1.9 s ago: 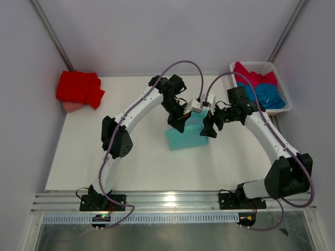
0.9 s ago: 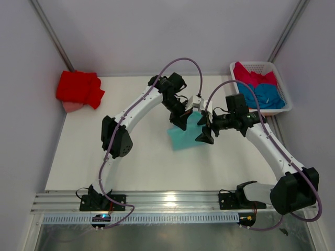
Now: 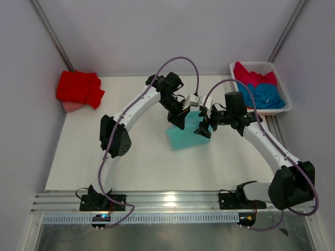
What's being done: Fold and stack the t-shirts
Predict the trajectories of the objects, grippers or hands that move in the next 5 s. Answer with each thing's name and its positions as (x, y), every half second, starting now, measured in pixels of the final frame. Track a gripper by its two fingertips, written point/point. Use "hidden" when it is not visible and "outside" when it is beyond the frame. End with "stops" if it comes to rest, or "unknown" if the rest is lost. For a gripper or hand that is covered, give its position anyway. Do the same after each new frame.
folded teal t-shirt: (188, 131) (187, 130) (193, 131) (194, 128) (195, 118) (193, 112) (192, 107) (192, 107) (192, 107) (192, 111) (190, 123)
robot's left gripper: (184, 129)/(184, 129) (181, 129)/(181, 129) (189, 130)/(189, 130) (193, 119)/(193, 120) (193, 109)/(193, 110) (189, 95)/(189, 96) (189, 99)/(189, 99) (188, 98)/(188, 99) (188, 99)/(188, 100) (189, 119)/(189, 119) (188, 132)/(188, 132)
robot's right gripper: (194, 132)/(198, 116) (192, 130)/(194, 118) (206, 116)/(219, 103) (215, 118)/(231, 107) (213, 123)/(228, 112) (211, 127)/(225, 115) (209, 129)/(222, 116) (208, 130)/(221, 117) (208, 131)/(220, 118) (207, 132)/(219, 119) (207, 125)/(221, 113)

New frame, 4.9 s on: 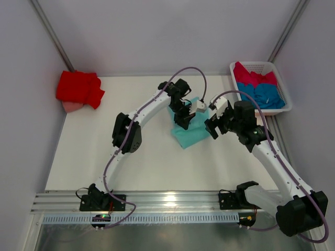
folded teal t-shirt: (190, 123) (192, 127) (194, 139) (197, 148) (198, 141) (197, 137) (196, 135) (196, 134) (195, 132) stops
robot's left gripper: (187, 129)/(187, 130) (193, 141)/(193, 141) (197, 161)/(197, 161) (199, 158)/(198, 158) (202, 130)/(202, 131) (198, 125)/(198, 125) (191, 120)/(191, 120) (192, 123)/(192, 123) (189, 118)/(189, 118) (188, 115)/(190, 122) (184, 109)/(190, 120)
robot's right gripper: (206, 128)/(218, 115) (222, 110)/(241, 103) (228, 105)/(249, 100) (235, 96)/(257, 93) (237, 96)/(259, 93) (239, 98)/(262, 95) (235, 103)/(256, 98) (232, 107)/(253, 101) (230, 109)/(250, 102) (224, 113)/(243, 104) (219, 116)/(238, 106)

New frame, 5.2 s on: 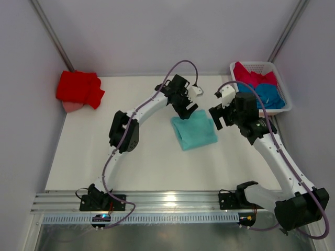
robot's left gripper: (182, 107)/(189, 118) (183, 101)/(190, 114) (179, 126)/(183, 137) (178, 125)/(182, 137) (178, 128)/(182, 141) (180, 131)/(184, 144) (187, 137)/(190, 150) (189, 136)/(192, 148) (181, 137)/(185, 150) (187, 129)/(191, 144) (194, 128)/(198, 142)
robot's right gripper: (215, 119)/(232, 109) (201, 126)/(214, 115) (194, 124)/(206, 117) (189, 127)/(201, 123) (189, 126)/(200, 125) (199, 107)/(213, 101) (217, 105)/(236, 100) (216, 109)/(235, 104) (207, 117)/(223, 111) (223, 110)/(242, 108) (233, 104)/(254, 104)

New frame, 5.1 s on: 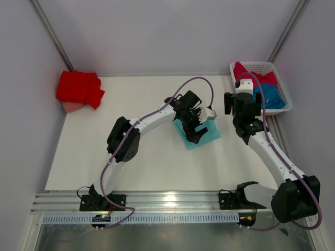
folded teal t-shirt: (196, 129) (198, 129) (189, 134) (183, 135) stops
robot's left gripper: (194, 129)/(198, 143) (195, 134)/(197, 147) (183, 139)/(186, 152) (175, 134)/(179, 148) (172, 117)/(182, 129) (151, 110)/(163, 112) (151, 126)/(162, 127) (153, 133)/(163, 132) (156, 132)/(165, 130) (157, 131)/(167, 131) (164, 134)/(173, 136)
robot's right gripper: (233, 104)/(254, 104) (233, 104)/(253, 104) (230, 106)/(251, 105) (223, 110)/(243, 106) (217, 115)/(236, 110) (209, 123)/(225, 116) (205, 129)/(220, 122) (203, 132)/(217, 124) (201, 137)/(214, 130) stops

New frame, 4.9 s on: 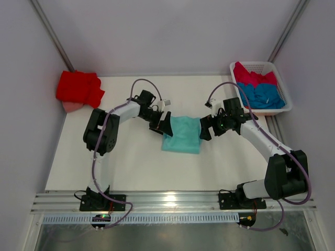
folded teal t-shirt: (183, 135) (184, 135) (189, 135) (192, 135) (194, 135) (194, 135) (191, 134) (183, 130) (167, 120) (150, 116) (138, 113)
robot's left gripper: (164, 134)/(173, 136) (167, 136)/(175, 137) (172, 137)/(180, 138) (174, 136)/(181, 137) (177, 137)/(178, 138) (178, 138)/(178, 138) (175, 137)/(175, 137) (167, 133)/(167, 133) (151, 123)/(151, 123) (134, 119)/(134, 120) (122, 112)/(122, 112)
robot's right gripper: (200, 137)/(213, 130) (200, 137)/(213, 130) (200, 137)/(213, 130) (200, 138)/(213, 131) (200, 138)/(213, 131) (197, 142)/(208, 136) (197, 142)/(208, 137) (198, 142)/(209, 136) (198, 140)/(210, 134) (199, 139)/(211, 132) (200, 137)/(212, 130)

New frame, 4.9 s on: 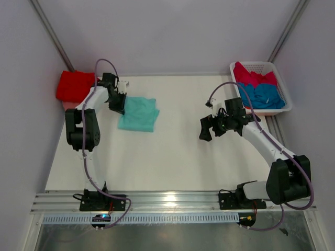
folded teal t-shirt: (139, 114) (131, 108) (124, 104) (121, 101) (113, 97) (105, 90) (97, 84) (88, 83) (76, 85) (79, 91) (90, 89)
robot's left gripper: (124, 114)/(124, 114) (117, 105)/(118, 105) (110, 103)/(110, 103) (107, 99)/(107, 99) (100, 94)/(100, 95) (90, 86)/(91, 86) (82, 82)/(83, 82) (69, 83)/(69, 83) (56, 87)/(56, 87) (62, 91)/(62, 91) (80, 82)/(80, 82)

